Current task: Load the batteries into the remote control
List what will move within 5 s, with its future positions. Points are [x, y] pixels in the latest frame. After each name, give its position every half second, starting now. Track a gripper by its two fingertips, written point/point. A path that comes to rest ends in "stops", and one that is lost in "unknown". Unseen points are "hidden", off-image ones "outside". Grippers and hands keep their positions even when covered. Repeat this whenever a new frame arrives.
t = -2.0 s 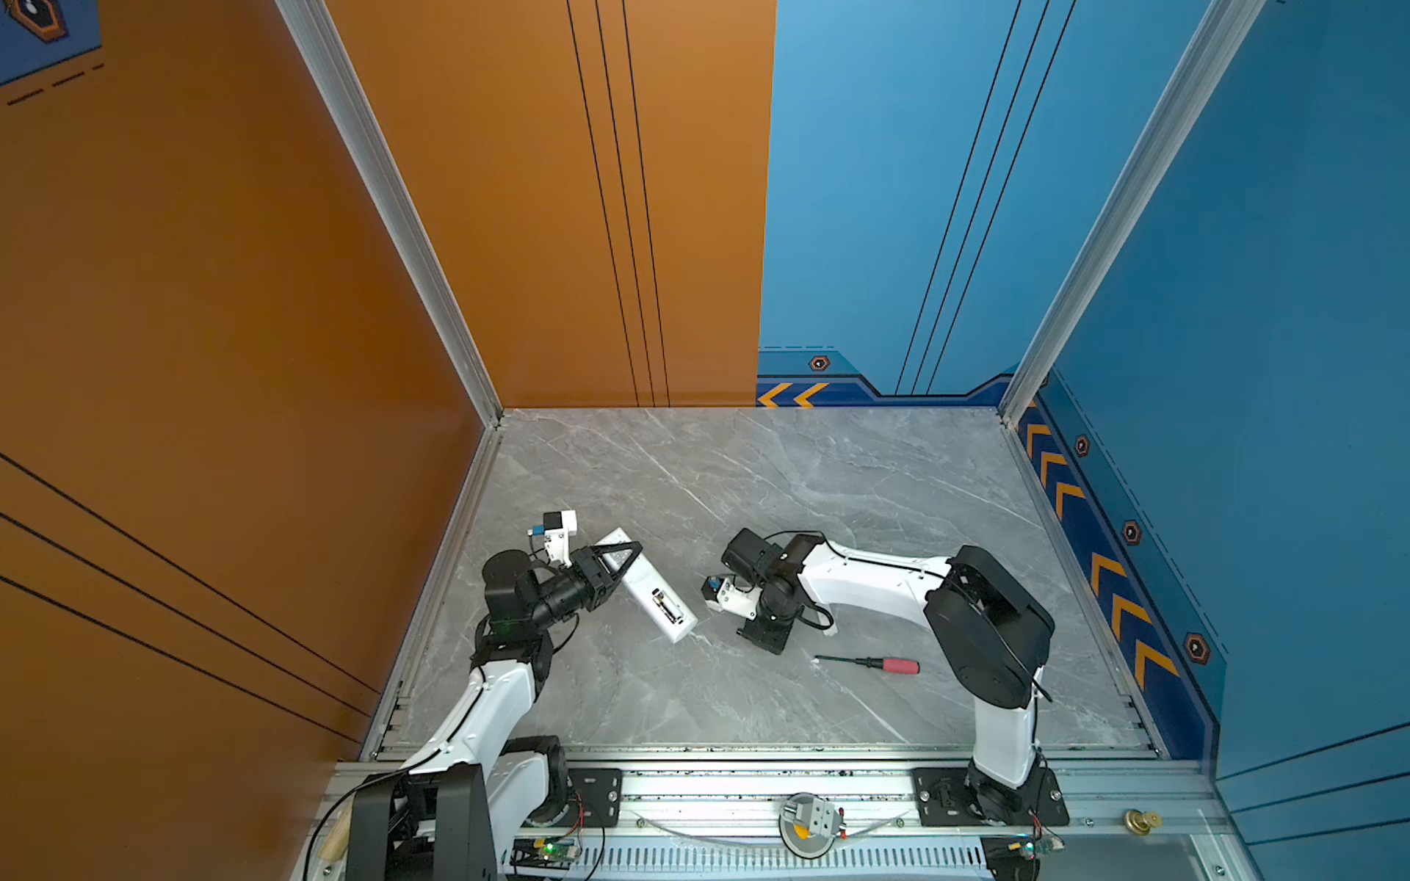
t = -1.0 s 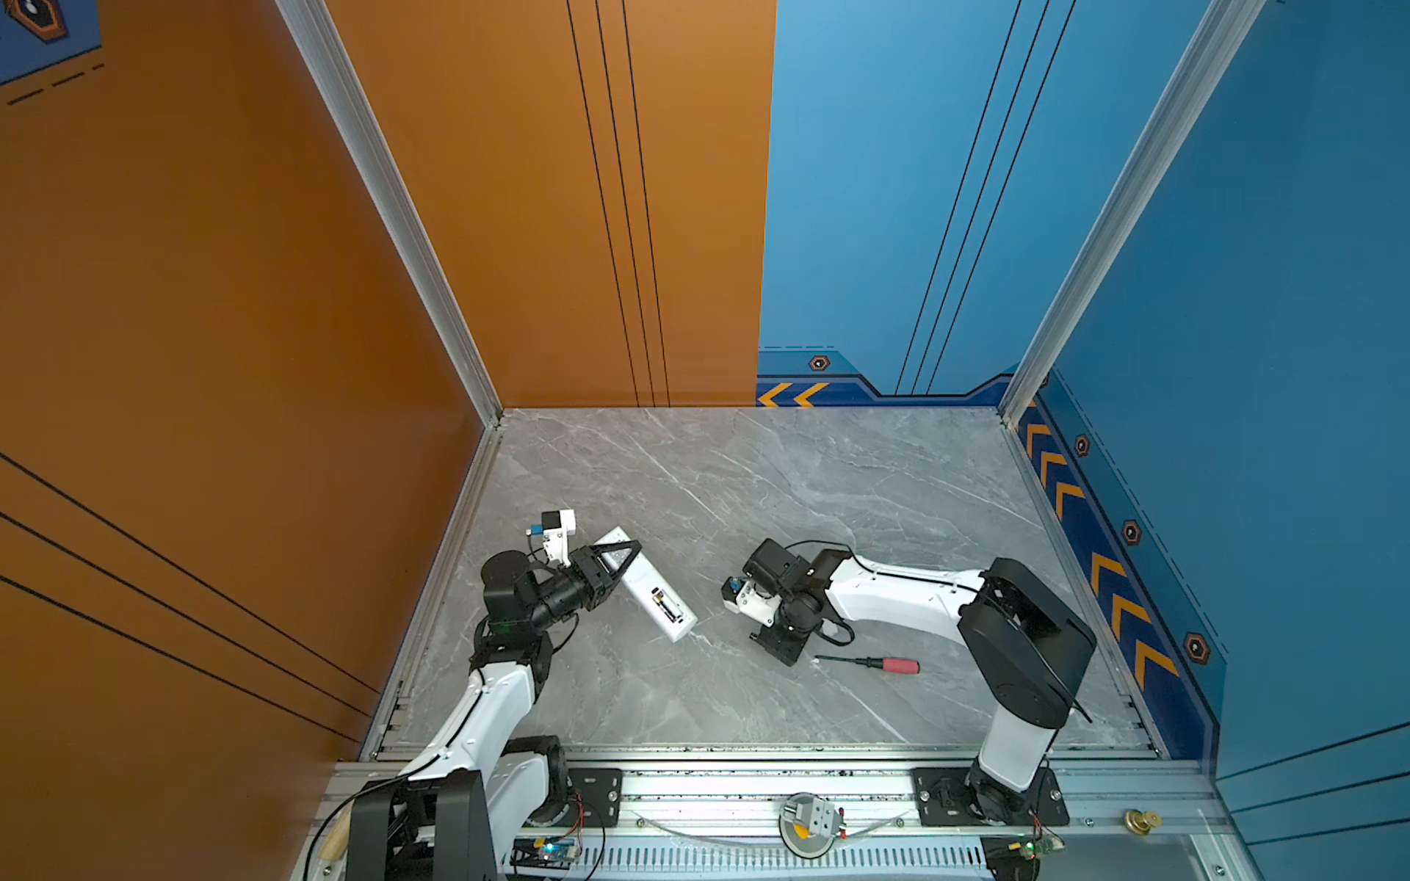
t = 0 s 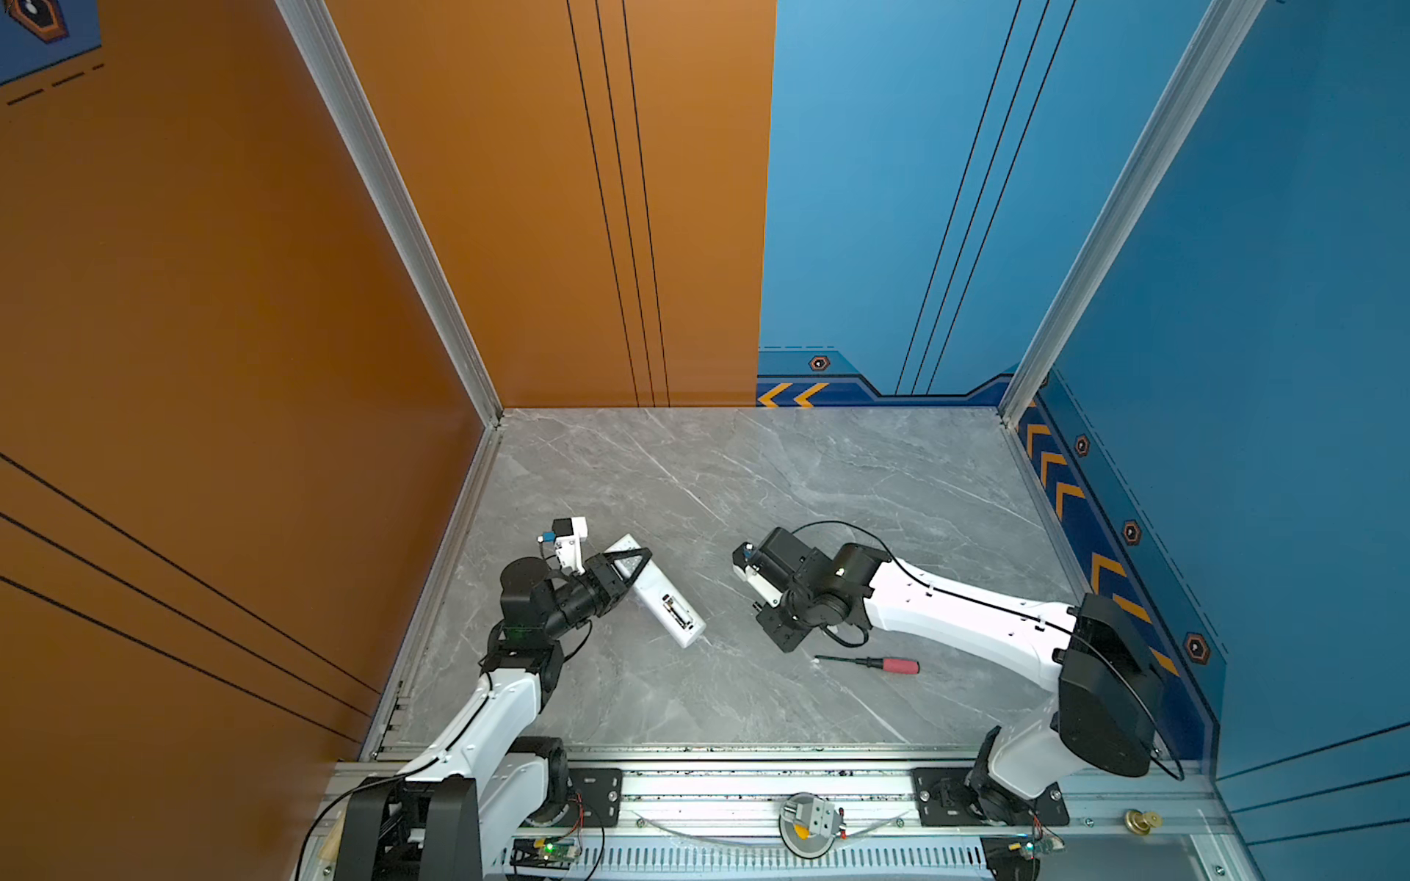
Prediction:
robot's right gripper: [774, 622]/[775, 620] [754, 613]/[756, 611] [731, 614]/[733, 612] [710, 622]/[712, 620] [702, 626]/[704, 625] stops

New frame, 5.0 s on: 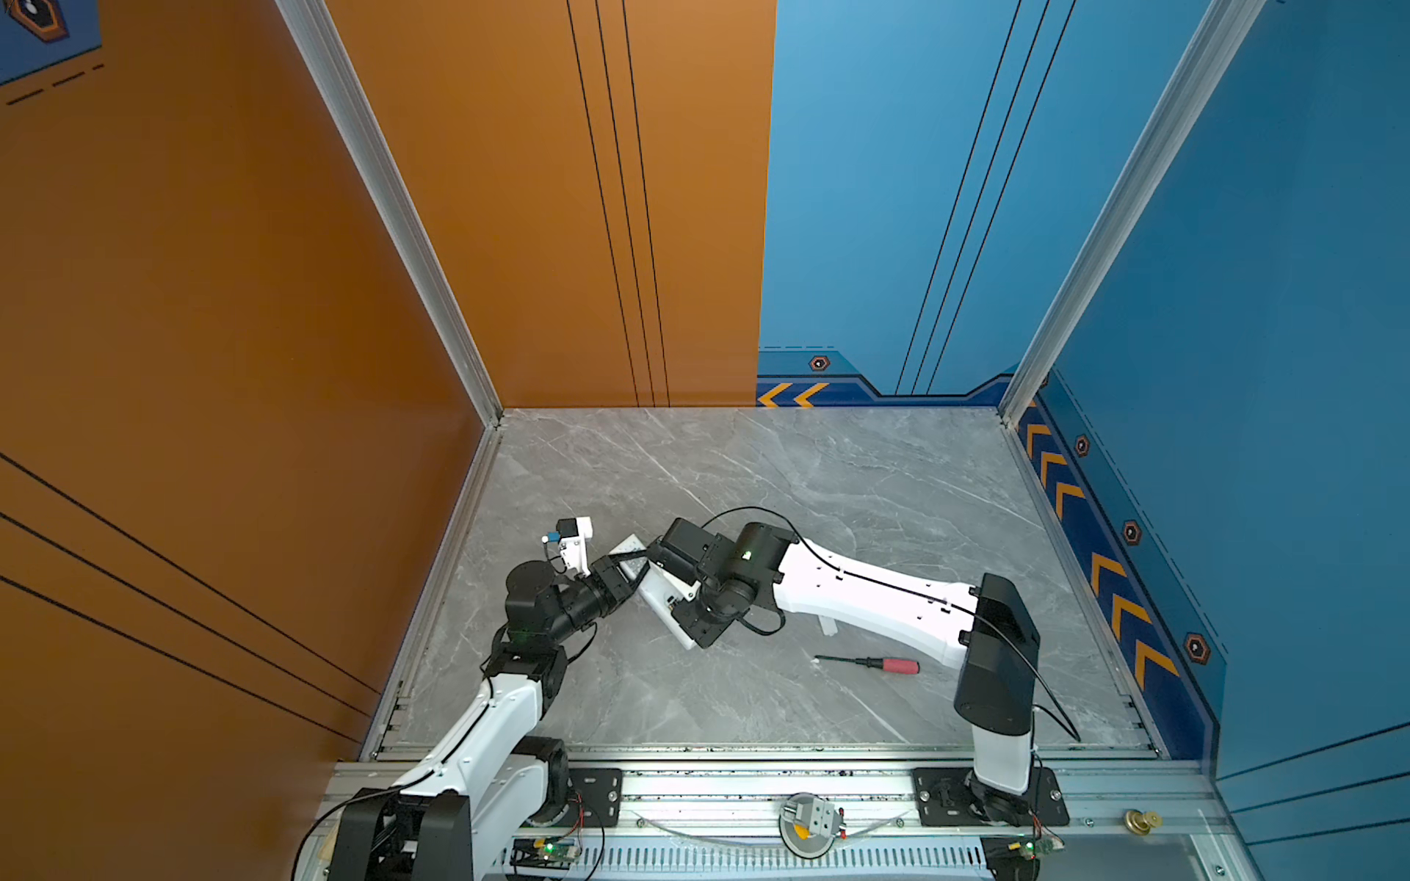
white remote control: [659, 592] [659, 592] [659, 592] [664, 592] [675, 594] [690, 601] [696, 606] stops
robot's left gripper: [651, 558]/[655, 554] [651, 557]/[654, 554] [651, 557]/[654, 554] [657, 558]/[660, 555] [672, 555]/[675, 552] [695, 563]/[697, 561] [705, 566]/[707, 564] stops
robot's right gripper: [695, 622]/[700, 618] [693, 624]/[702, 616] [684, 622]/[698, 608] [701, 609]/[718, 588] [731, 633]/[744, 594] [741, 659]/[742, 626] [737, 663]/[734, 638] [730, 664]/[726, 643] stops

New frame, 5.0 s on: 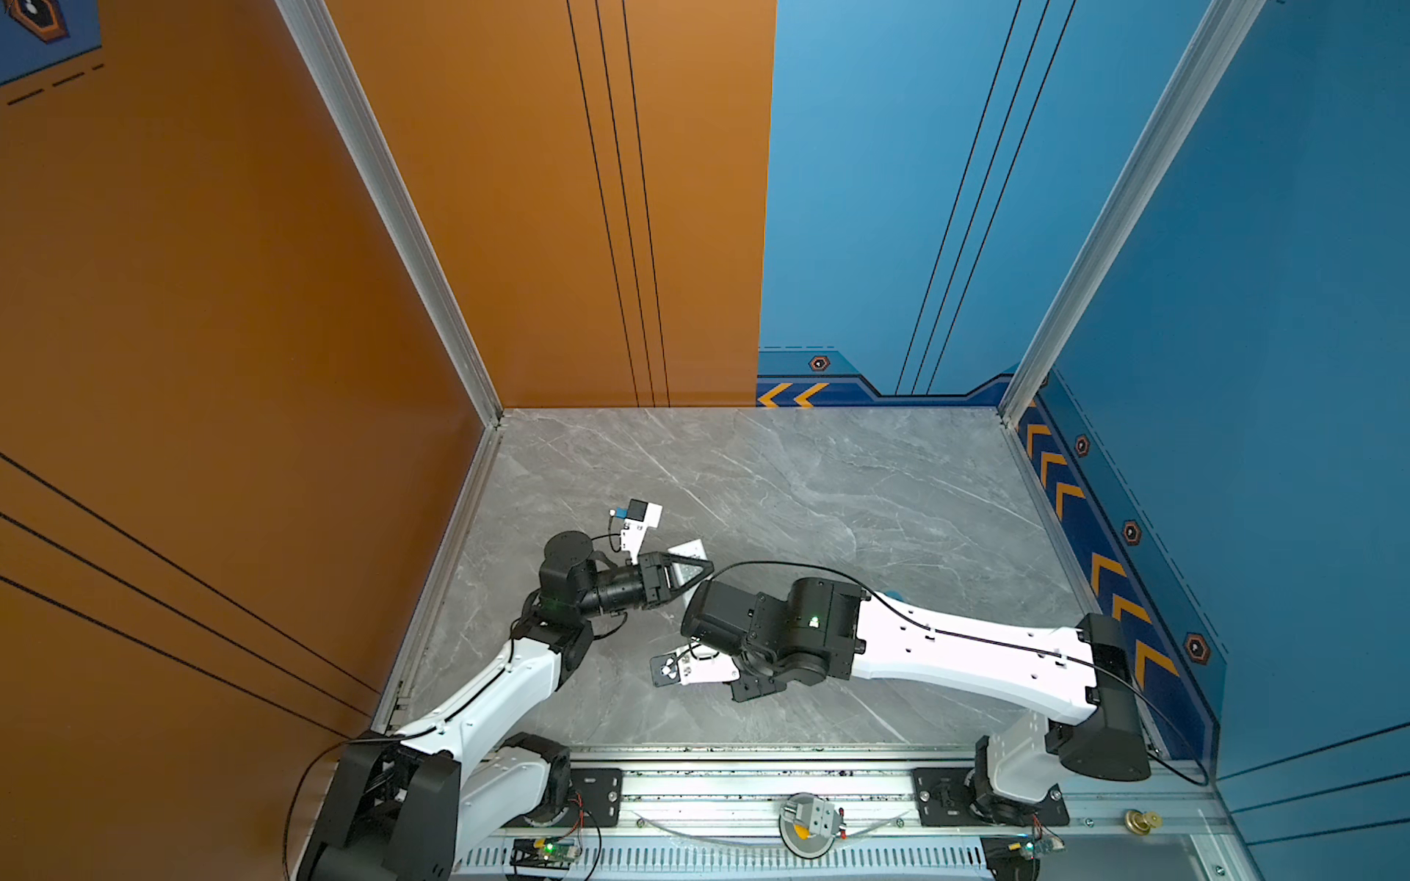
robot's right gripper: [728, 661]/[725, 645] [728, 657]/[725, 644] [727, 656]/[725, 646] [724, 652]/[723, 646] [723, 646]/[722, 641] [720, 643]/[720, 639] [720, 644]/[719, 634] [718, 641]/[717, 617] [727, 616]/[735, 585] [752, 581]/[780, 545] [769, 569]/[808, 540]

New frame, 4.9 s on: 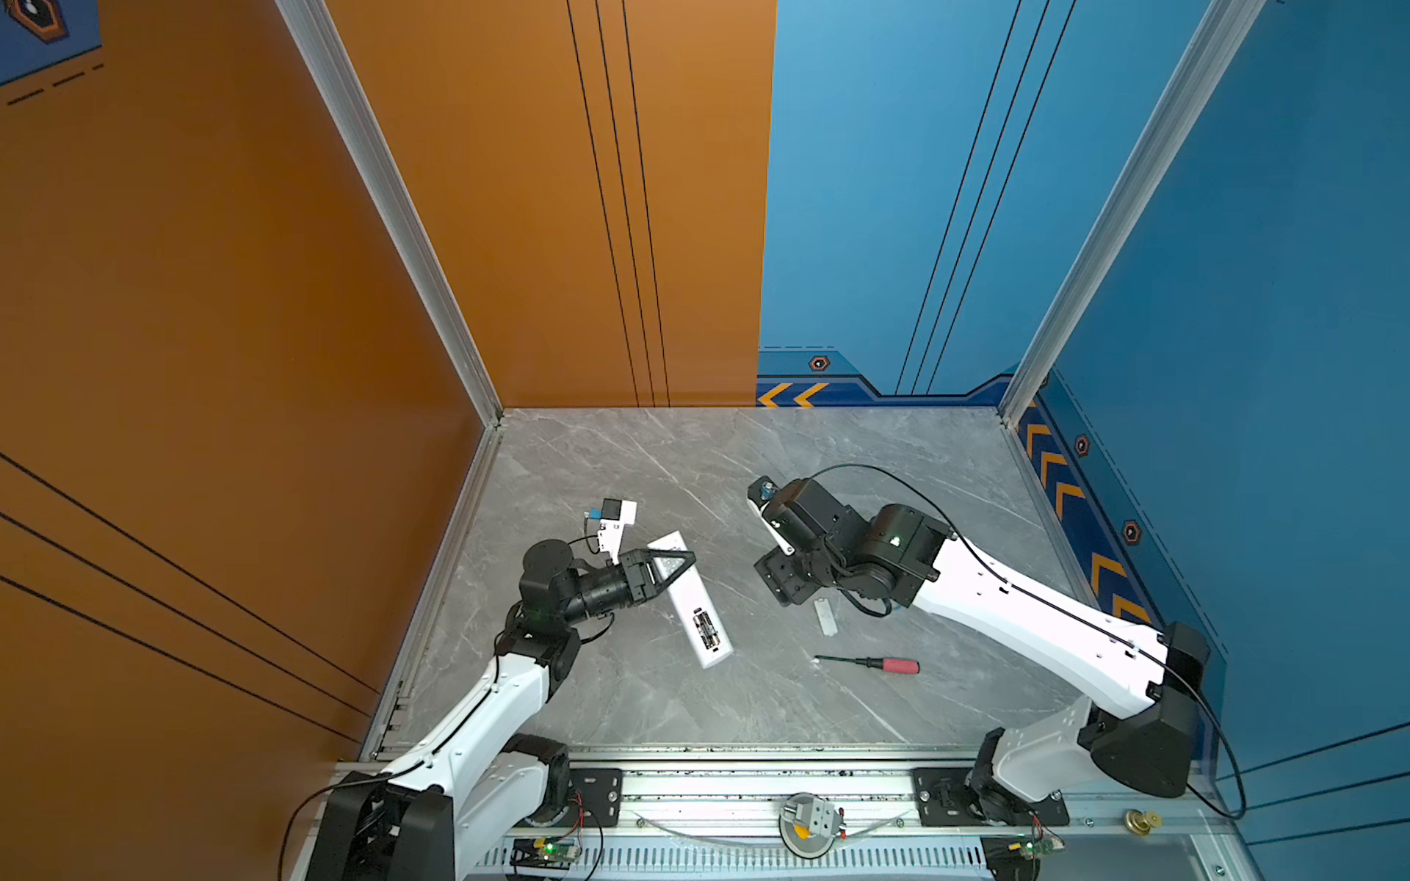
robot's right gripper: [765, 571]/[804, 540] [786, 572]/[829, 550] [799, 587]/[846, 567] [807, 595]/[859, 575] [803, 597]/[857, 578] [801, 605]/[850, 588] [804, 607]/[845, 594] [806, 610]/[838, 600] [814, 607]/[839, 601] [812, 606]/[831, 601] [812, 606]/[826, 602]

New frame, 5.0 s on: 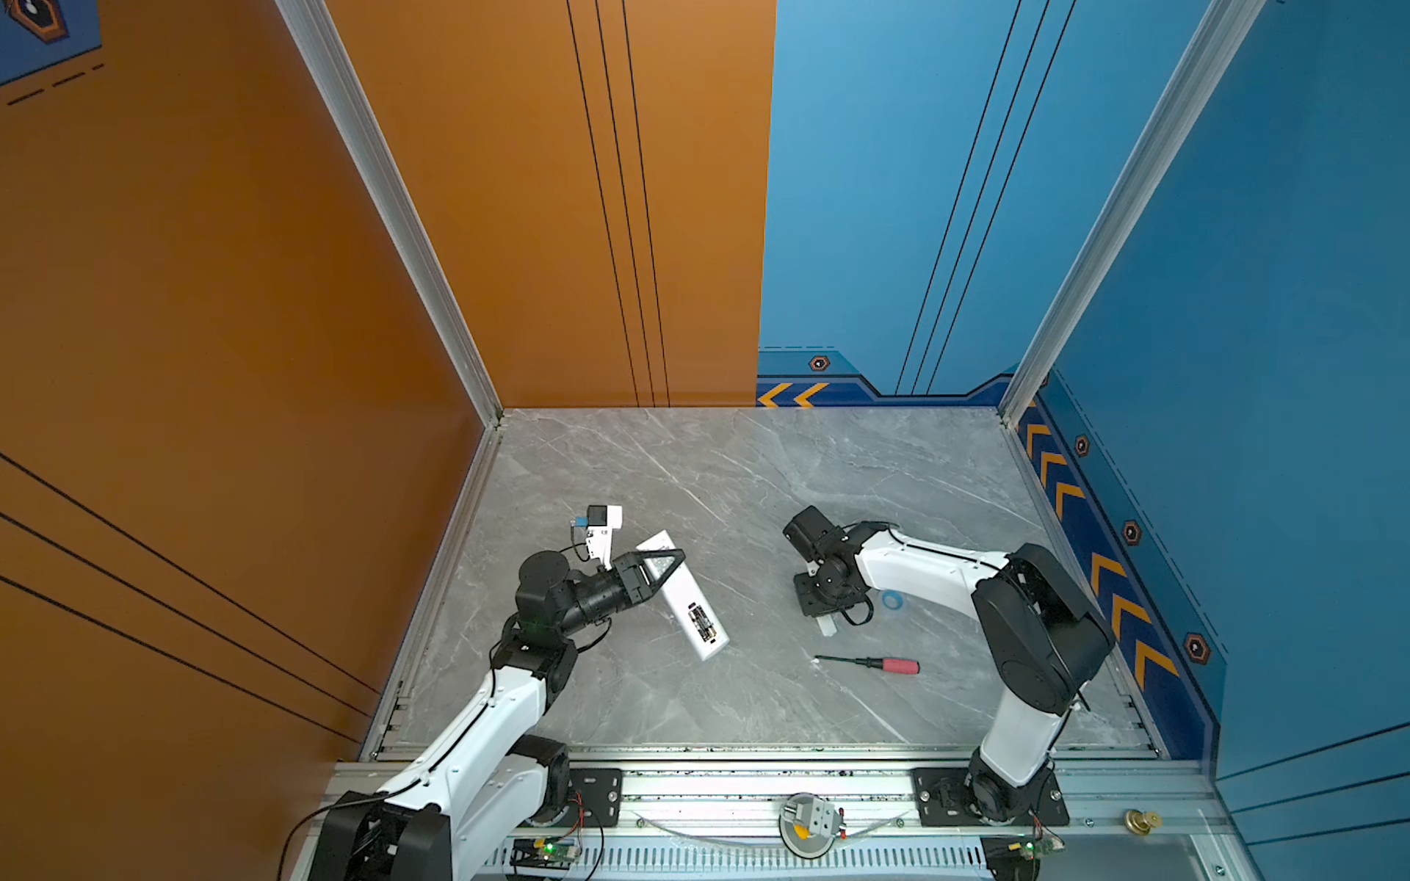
white battery cover: [824, 621] [823, 621] [822, 621] [813, 614] hidden hidden [747, 601] [735, 603] [721, 607] stops
robot's right gripper: [812, 606]/[826, 602] [813, 605]/[824, 602] [813, 606]/[823, 603] [800, 599]/[809, 595] [798, 584]/[808, 580] [772, 578]/[781, 573] [745, 580]/[754, 574] [728, 582]/[736, 575] [712, 590]/[721, 582] stops

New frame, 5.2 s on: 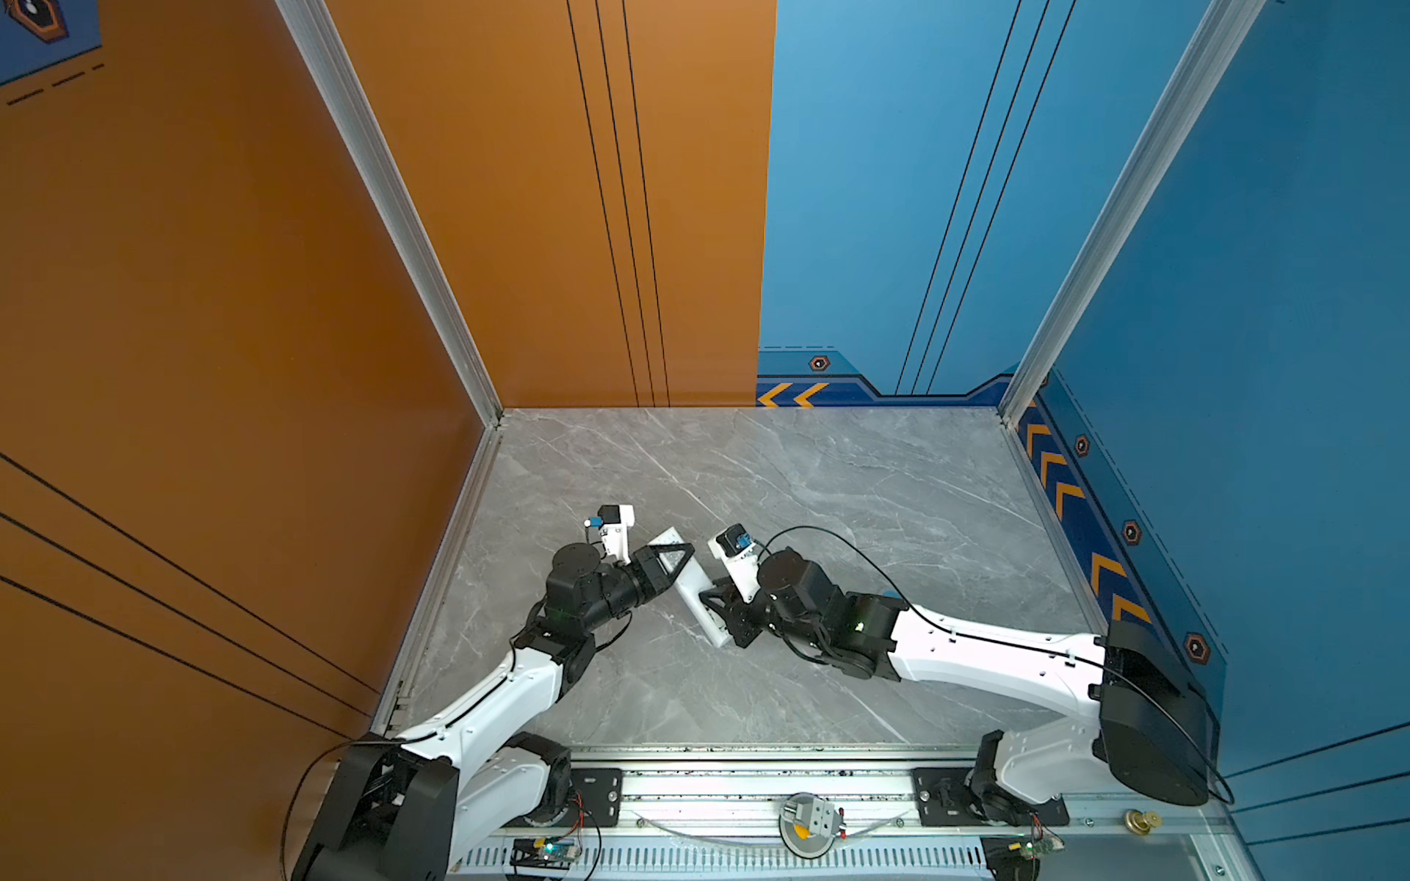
robot's right gripper: [705, 594]/[713, 587] [704, 597]/[712, 590] [706, 598]/[714, 590] [706, 598]/[714, 590] [706, 598]/[715, 590] [703, 600]/[717, 588] [698, 607]/[723, 585] [704, 603]/[733, 577] [727, 604]/[756, 574] stops

